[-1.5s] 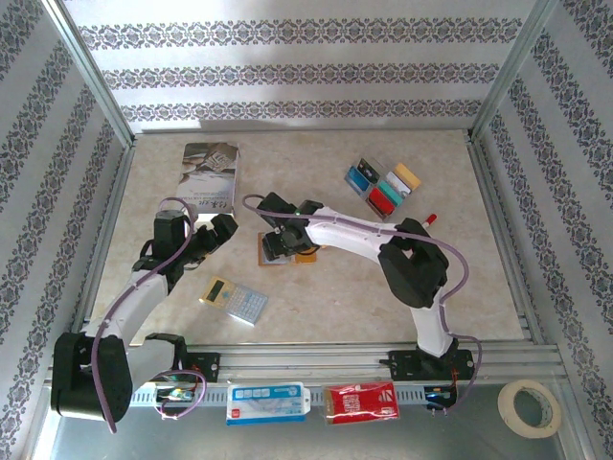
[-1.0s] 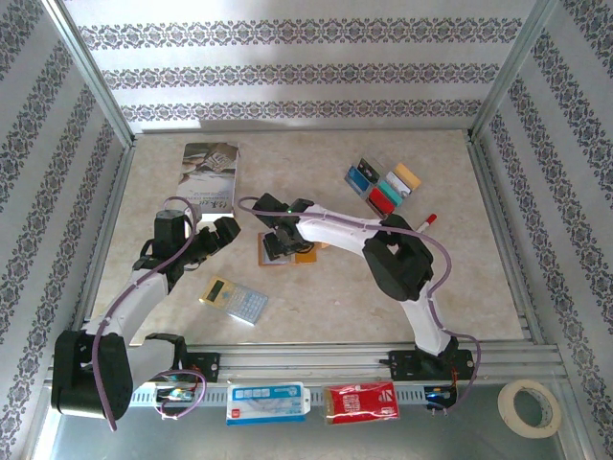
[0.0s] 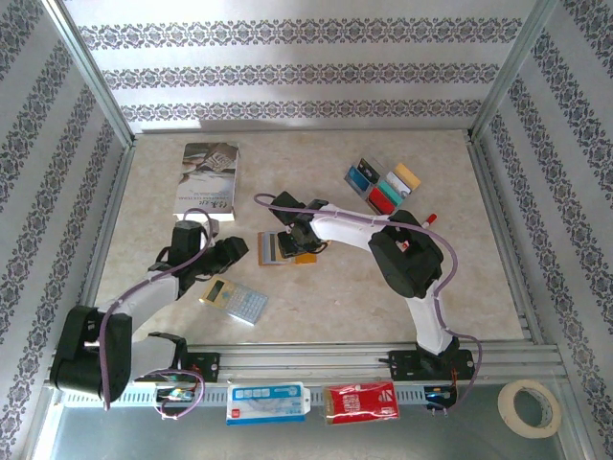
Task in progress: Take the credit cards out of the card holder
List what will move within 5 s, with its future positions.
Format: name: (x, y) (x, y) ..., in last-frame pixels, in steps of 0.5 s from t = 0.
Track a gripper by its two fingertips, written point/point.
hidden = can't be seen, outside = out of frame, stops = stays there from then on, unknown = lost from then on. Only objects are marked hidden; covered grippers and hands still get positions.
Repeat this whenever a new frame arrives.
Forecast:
robot's left gripper: (240, 255)/(249, 248) (266, 256)/(271, 252) (275, 253)/(277, 252) (278, 249)/(281, 246) (272, 243)/(281, 239) (264, 238)/(272, 234) (269, 240)/(275, 237) (271, 243)/(274, 242) stops
robot's right gripper: (289, 252)/(301, 249) (290, 252)/(301, 250) (293, 251)/(303, 250) (299, 239)/(309, 239) (299, 230)/(309, 232) (294, 244)/(297, 245) stops

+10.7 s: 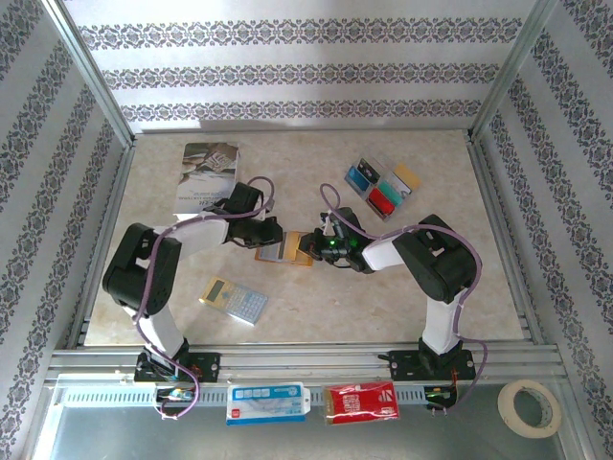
gold card with black stripe: (290, 246) (290, 245) (292, 242) (308, 226) (342, 179) hidden (406, 175) stops
robot's left gripper: (280, 239)/(282, 239) (279, 244)/(280, 244) (278, 244)/(281, 243) (270, 237)/(281, 234) (238, 222)/(261, 214) (221, 225)/(248, 214) (225, 226)/(251, 214) (225, 224)/(251, 211) (227, 225)/(252, 212) (229, 226)/(254, 213) (223, 232)/(247, 218)
robot's right gripper: (298, 246)/(298, 246) (294, 243)/(296, 245) (291, 244)/(291, 244) (309, 230)/(309, 230) (345, 184)/(345, 184) (379, 151)/(380, 151) (411, 158)/(412, 158) (411, 167)/(411, 166) (408, 174)/(409, 173) (410, 167)/(417, 164) (354, 182)/(368, 178)

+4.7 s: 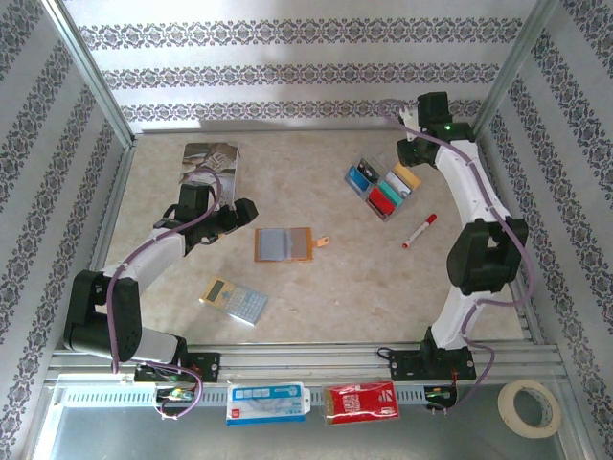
robot's left gripper: (229, 225)/(254, 212) (219, 237)/(243, 221) (218, 235)/(241, 220) (221, 235)/(243, 220) (223, 239)/(245, 224) (236, 241)/(247, 232) (256, 247)/(260, 244) (263, 253)/(266, 251) stops
robot's right gripper: (405, 156)/(417, 152) (326, 208)/(342, 203) (280, 244)/(298, 237) (271, 252)/(289, 243) (273, 252)/(289, 244) (277, 249)/(287, 245) (277, 249)/(286, 246) (277, 249)/(285, 246) (278, 248)/(286, 245) (291, 245)/(302, 242) (302, 230)/(315, 229)

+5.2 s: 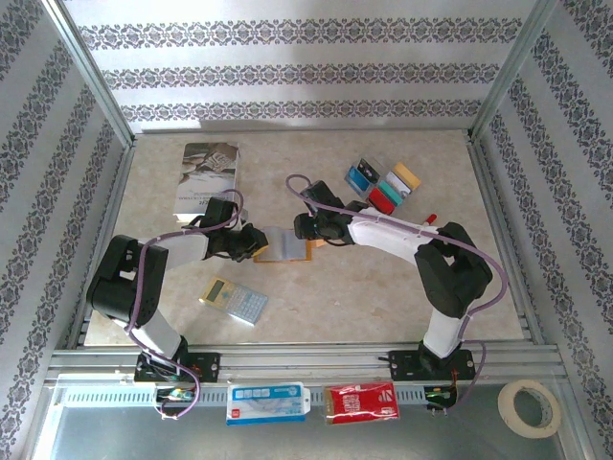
robot's right gripper: (300, 228)/(314, 227) (277, 238)/(290, 236) (279, 244)/(290, 242) (282, 242)/(290, 241) stops

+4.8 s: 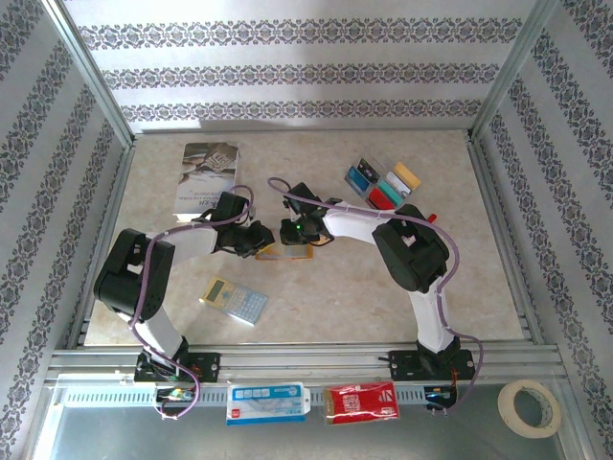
robot's left gripper: (270, 245)/(274, 243) (276, 240)/(280, 237) (293, 243)/(303, 239) (265, 231)/(275, 225) (265, 239)/(270, 237) stops
robot's right gripper: (285, 240)/(289, 239) (285, 224)/(293, 224) (309, 220)/(318, 222) (292, 224)/(300, 226) (286, 241)/(289, 242) (285, 243)/(288, 244) (282, 240)/(286, 241) (283, 241)/(287, 242) (282, 241)/(285, 242) (284, 240)/(284, 240) (290, 240)/(290, 241)

